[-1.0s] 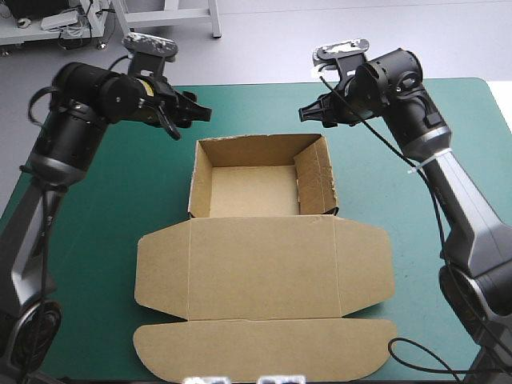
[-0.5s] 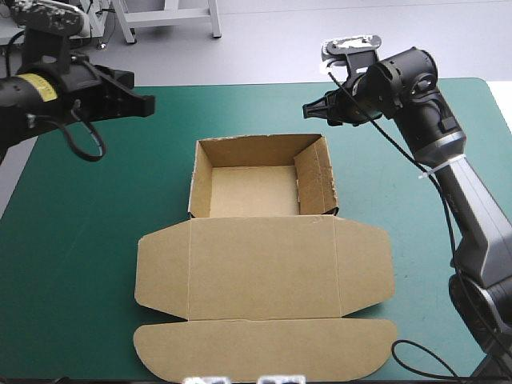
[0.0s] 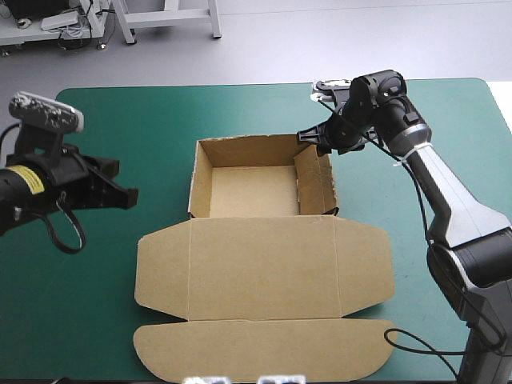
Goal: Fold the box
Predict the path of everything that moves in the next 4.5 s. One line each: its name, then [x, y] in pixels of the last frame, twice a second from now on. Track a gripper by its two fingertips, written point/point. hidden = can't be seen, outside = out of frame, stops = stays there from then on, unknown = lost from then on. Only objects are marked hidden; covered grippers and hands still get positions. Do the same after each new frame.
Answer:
brown cardboard box with open lid: [265, 262] [265, 262] [276, 256] [353, 236] [428, 241] [434, 242] stops
left gripper: [106, 168]/[116, 171] [102, 247]/[112, 250] [97, 260]/[106, 263] [96, 262]/[105, 265] [96, 261]/[105, 263] [95, 258]/[103, 261] [93, 255]/[102, 258] [101, 249]/[110, 251] [105, 281]/[114, 284] [103, 294]/[111, 297]
right gripper: [318, 155]/[333, 153] [313, 173]/[325, 171] [323, 166]/[330, 165] [416, 146]/[422, 145] outside outside outside [482, 166]/[509, 171] [469, 294]/[493, 294] [437, 309]/[453, 307]

